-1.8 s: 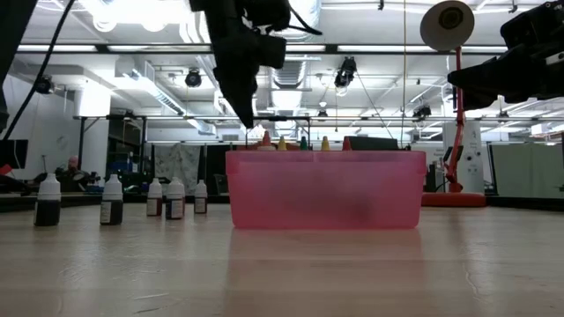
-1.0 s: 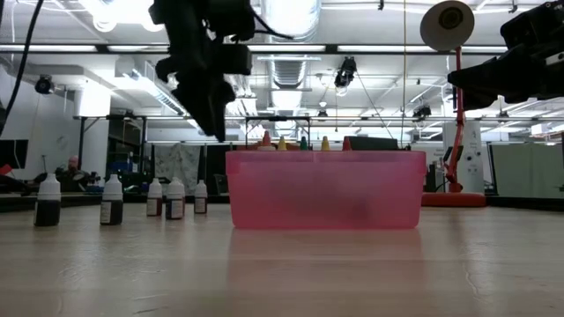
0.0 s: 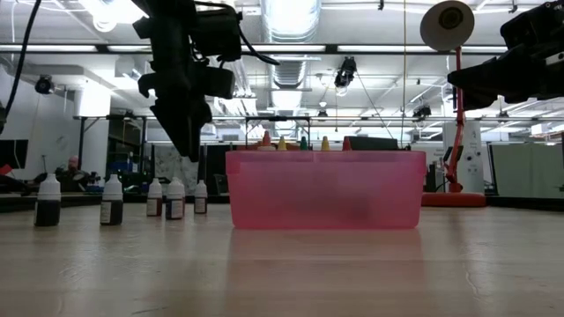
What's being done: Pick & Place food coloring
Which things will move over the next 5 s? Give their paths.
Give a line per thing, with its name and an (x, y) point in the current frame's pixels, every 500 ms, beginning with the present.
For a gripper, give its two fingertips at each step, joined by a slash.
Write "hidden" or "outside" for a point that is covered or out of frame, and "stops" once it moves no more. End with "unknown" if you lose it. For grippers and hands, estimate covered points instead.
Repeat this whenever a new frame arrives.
small white-capped food coloring bottle: (201, 197) (201, 197) (201, 197) (201, 197) (201, 197) (201, 197) (194, 191) (208, 158) (236, 122) (259, 109) (282, 102)
robot's left gripper: (199, 159)/(191, 157) (201, 162)/(189, 161) (215, 172)/(202, 173) (217, 182)/(204, 183) (217, 195)/(205, 197) (212, 198)/(204, 199) (206, 198)/(203, 198) (221, 162)/(218, 162) (239, 111)/(237, 110) (248, 106)/(246, 104) (291, 100)/(290, 98)

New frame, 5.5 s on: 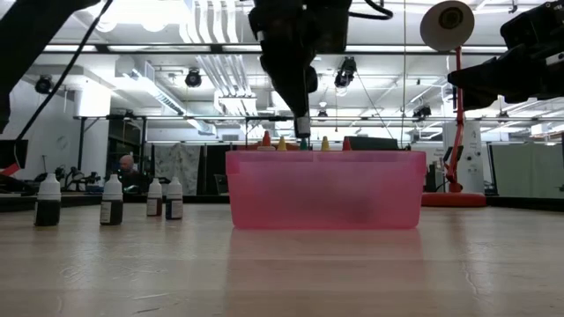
small white-capped food coloring bottle: (302, 121) (305, 150) hidden hidden hidden hidden hidden hidden hidden hidden hidden
robot's left gripper: (306, 119)/(305, 117) (301, 157)/(299, 157) (306, 163)/(305, 162) (319, 180)/(319, 179) (309, 198)/(308, 198) (310, 199)/(309, 198) (314, 186)/(313, 184) (319, 127)/(319, 120) (289, 113)/(287, 106) (240, 122)/(233, 109) (193, 139)/(178, 131)

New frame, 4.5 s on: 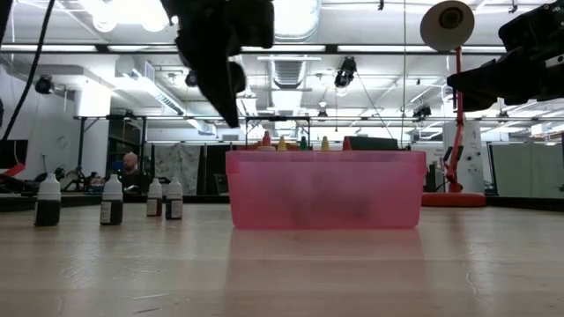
dark white-capped food coloring bottle: (48, 201) (48, 201) (48, 201) (48, 201) (48, 201) (48, 201) (48, 201) (48, 201) (48, 201) (48, 201) (80, 171)
robot's left gripper: (240, 122)/(233, 109) (193, 139)/(178, 131) (135, 142)/(100, 130) (94, 128)/(47, 112) (71, 155)/(19, 145) (77, 179)/(26, 172) (69, 205)/(17, 202) (71, 208)/(21, 205) (63, 207)/(33, 206) (70, 206)/(41, 204) (64, 206)/(47, 204)

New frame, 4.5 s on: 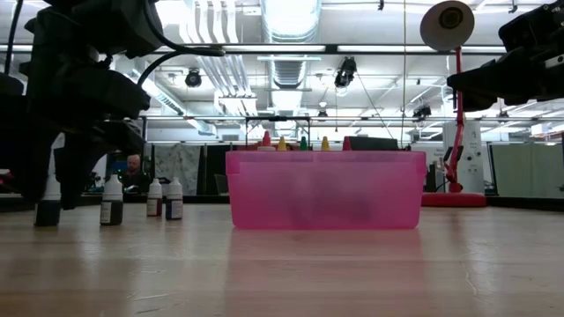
dark white-capped food coloring bottle: (48, 201) (80, 171) (111, 141) (142, 111) (232, 114) (285, 115) hidden hidden hidden hidden hidden
robot's left gripper: (70, 206)/(41, 204) (64, 206)/(47, 204) (68, 186)/(57, 184) (158, 114)/(151, 111) (250, 115)/(248, 112) (302, 127)/(300, 125) (290, 166)/(286, 165) (273, 192)/(270, 192) (277, 195)/(274, 195) (280, 194)/(276, 194) (281, 192)/(276, 192)

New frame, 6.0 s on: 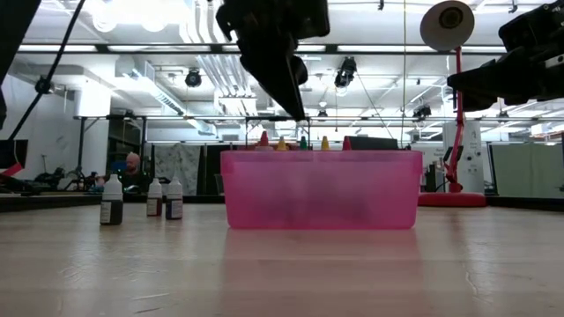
dark white-capped food coloring bottle: (112, 201) (112, 201) (112, 201) (112, 201) (112, 201) (112, 201) (112, 201) (112, 201) (112, 201) (118, 194) (132, 178)
robot's left gripper: (303, 114)/(299, 110) (285, 106)/(280, 102) (214, 106)/(205, 101) (157, 119)/(144, 113) (156, 126)/(124, 113) (133, 150)/(94, 138) (140, 169)/(100, 160) (143, 199)/(103, 194) (136, 208)/(99, 204) (130, 207)/(108, 205) (124, 206)/(115, 205)

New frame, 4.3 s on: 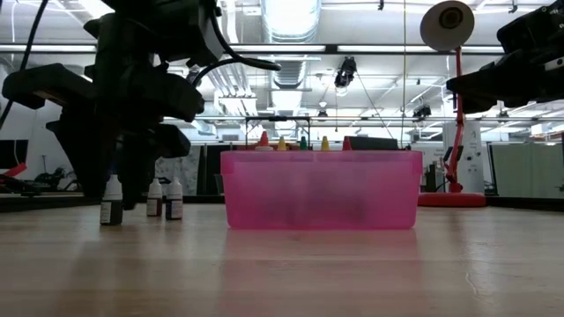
dark white-capped food coloring bottle: (112, 201) (126, 185) (141, 168) (178, 149) (249, 126) (289, 131) hidden hidden hidden hidden hidden
robot's left gripper: (132, 207)/(104, 204) (127, 207)/(113, 205) (136, 195)/(127, 194) (194, 130)/(187, 127) (262, 114)/(259, 111) (305, 129)/(301, 128) (303, 161)/(299, 161) (301, 192)/(297, 192) (300, 199)/(297, 199) (301, 198)/(295, 200) (307, 185)/(301, 186)

